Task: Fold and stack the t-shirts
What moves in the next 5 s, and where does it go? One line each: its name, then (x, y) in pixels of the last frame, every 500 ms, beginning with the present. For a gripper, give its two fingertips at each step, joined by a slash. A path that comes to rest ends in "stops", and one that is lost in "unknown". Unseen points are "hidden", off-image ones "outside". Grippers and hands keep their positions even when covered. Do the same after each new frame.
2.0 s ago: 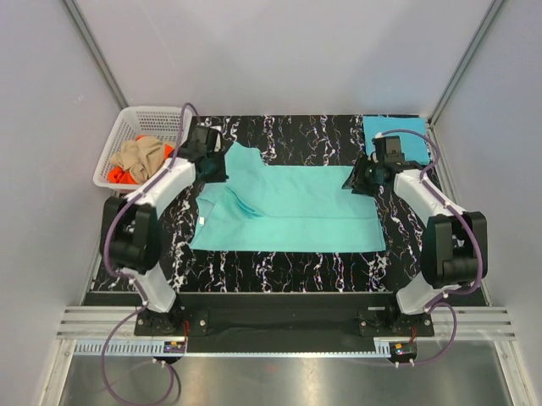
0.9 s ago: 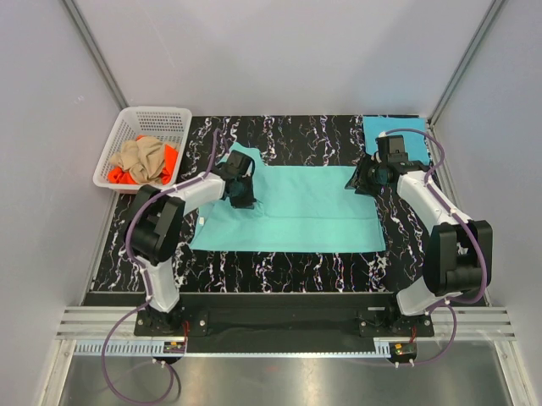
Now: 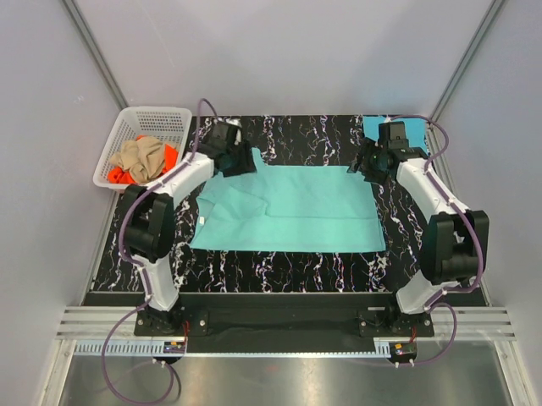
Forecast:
mint green t-shirt: (285, 207) (285, 207) (285, 207) (285, 207) (284, 205) (281, 196) (281, 197) (282, 198) (282, 199) (282, 203) (284, 211)
robot's left gripper: (240, 173)/(255, 170) (223, 152)/(235, 150) (221, 149)/(233, 147) (229, 152)/(236, 151) (232, 149)/(232, 149) (232, 132)/(232, 132) (233, 137)/(233, 137) (227, 141)/(227, 141) (222, 148)/(222, 148) (217, 158)/(217, 158) (218, 182)/(218, 182)
robot's right gripper: (349, 172)/(365, 179) (358, 170)/(372, 176) (362, 173)/(375, 178) (363, 170)/(372, 173) (367, 171)/(367, 171) (363, 161)/(369, 163) (365, 166)/(365, 166) (371, 165)/(371, 165) (372, 168)/(372, 168) (375, 174)/(375, 174) (373, 190)/(373, 190)

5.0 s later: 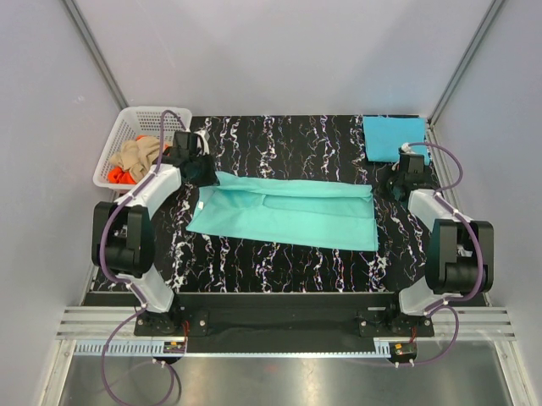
robot's left gripper: (219, 183)/(219, 183) (221, 192)/(221, 192) (221, 193)/(221, 193) (221, 193)/(221, 193) (221, 193)/(221, 193) (221, 193)/(221, 193) (221, 192)/(221, 192) (214, 171)/(214, 171) (211, 195)/(211, 195) (211, 201)/(211, 201) (205, 206)/(214, 205)
robot's right gripper: (373, 191)/(373, 191) (370, 195)/(377, 198) (371, 202)/(377, 208) (370, 200)/(375, 208) (369, 203)/(373, 211) (369, 202)/(372, 210) (372, 205)/(372, 205) (378, 188)/(378, 188) (372, 205)/(372, 205) (370, 210)/(370, 210) (369, 211)/(373, 214)

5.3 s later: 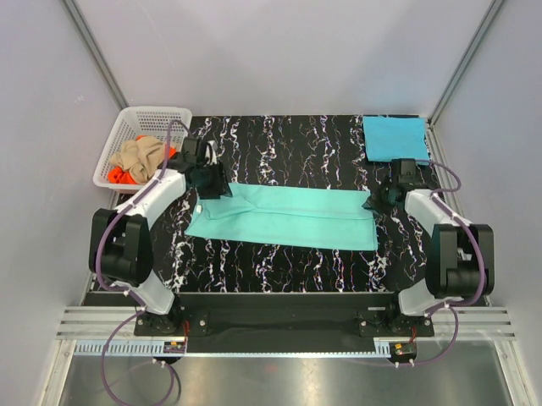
mint green t-shirt: (284, 216) (285, 216) (289, 218) (290, 218) (290, 218) (290, 218) (291, 217) (291, 217) (294, 212) (301, 206) (306, 203)
robot's left gripper: (220, 197)/(231, 195) (217, 218)/(228, 213) (215, 193)/(228, 189) (210, 184)/(217, 182) (218, 195)/(227, 192) (213, 198)/(222, 194) (217, 185)/(227, 182) (223, 178)/(234, 174) (225, 177)/(236, 173) (254, 143)/(265, 138) (265, 138)/(276, 135)
robot's right gripper: (364, 206)/(365, 207) (364, 216)/(364, 216) (373, 218)/(374, 218) (377, 212)/(378, 213) (372, 202)/(373, 203) (372, 211)/(373, 212) (375, 216)/(377, 217) (373, 203)/(374, 204) (376, 207)/(376, 208) (372, 203)/(375, 206) (376, 195)/(379, 197)

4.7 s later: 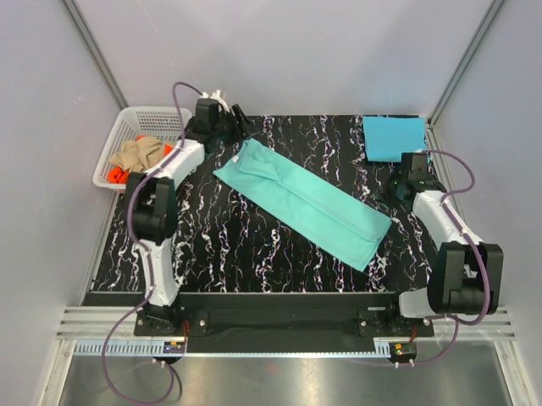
mint green t-shirt: (306, 203) (306, 203) (302, 203) (294, 187) (292, 186) (290, 187) (286, 191) (278, 206) stops
robot's left gripper: (247, 136)/(258, 130) (284, 184)/(293, 182) (268, 204)/(278, 203) (258, 177)/(270, 176) (248, 177)/(264, 174) (242, 193)/(257, 188) (232, 196)/(248, 191) (224, 237)/(240, 233) (245, 267)/(260, 263) (250, 275)/(264, 272) (252, 277)/(261, 275)
robot's right gripper: (373, 196)/(376, 199) (378, 194)/(381, 196) (376, 196)/(379, 198) (370, 209)/(375, 213) (360, 219)/(369, 225) (356, 212)/(364, 217) (352, 230)/(352, 230) (323, 257)/(328, 260) (321, 261)/(327, 265) (321, 265)/(324, 267) (322, 272)/(322, 272)

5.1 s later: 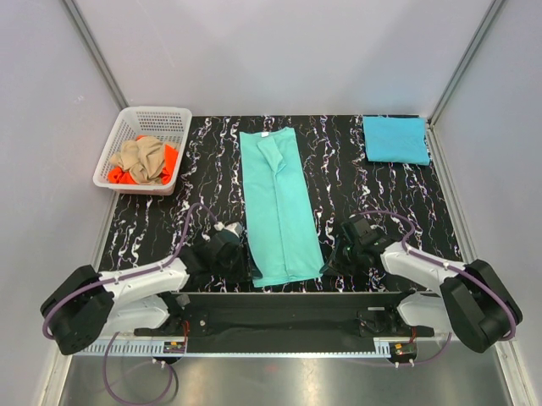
mint green t-shirt: (279, 208) (279, 209) (278, 211) (277, 214) (276, 215) (276, 215) (276, 215) (276, 216) stops
robot's left gripper: (251, 278)/(261, 275) (246, 281)/(258, 278) (250, 282)/(250, 282) (240, 285)/(252, 283) (239, 287)/(249, 285) (244, 287)/(244, 287) (244, 286)/(244, 286) (244, 284)/(244, 284) (244, 287)/(244, 287) (246, 293)/(246, 293) (249, 287)/(249, 287)
robot's right gripper: (322, 272)/(322, 272) (322, 272)/(322, 272) (319, 275)/(319, 275) (315, 283)/(315, 283) (314, 282)/(314, 282) (315, 281)/(315, 281) (313, 280)/(313, 280) (314, 278)/(314, 278) (314, 280)/(314, 280) (311, 288)/(311, 288) (312, 280)/(312, 280)

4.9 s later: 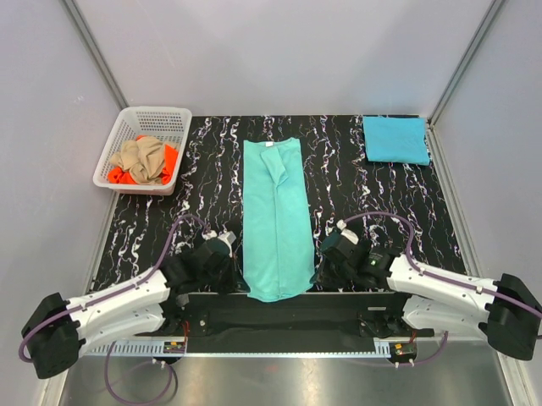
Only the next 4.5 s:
mint green t-shirt: (276, 221) (276, 217) (274, 206) (276, 194) (276, 190) (276, 184) (276, 180) (275, 177) (274, 174) (275, 168)
robot's left gripper: (249, 289)/(249, 289) (246, 279)/(246, 279) (246, 256)/(246, 256) (248, 225)/(248, 225) (248, 206)/(248, 206) (248, 191)/(248, 191) (246, 178)/(246, 178) (248, 174)/(248, 174) (244, 171)/(247, 169) (232, 177)/(242, 171)
robot's right gripper: (312, 281)/(312, 281) (311, 275)/(311, 275) (303, 253)/(303, 253) (307, 222)/(307, 222) (308, 204)/(308, 204) (308, 189)/(308, 189) (309, 173)/(309, 173) (305, 173)/(305, 173) (303, 171)/(304, 171) (299, 154)/(306, 155)

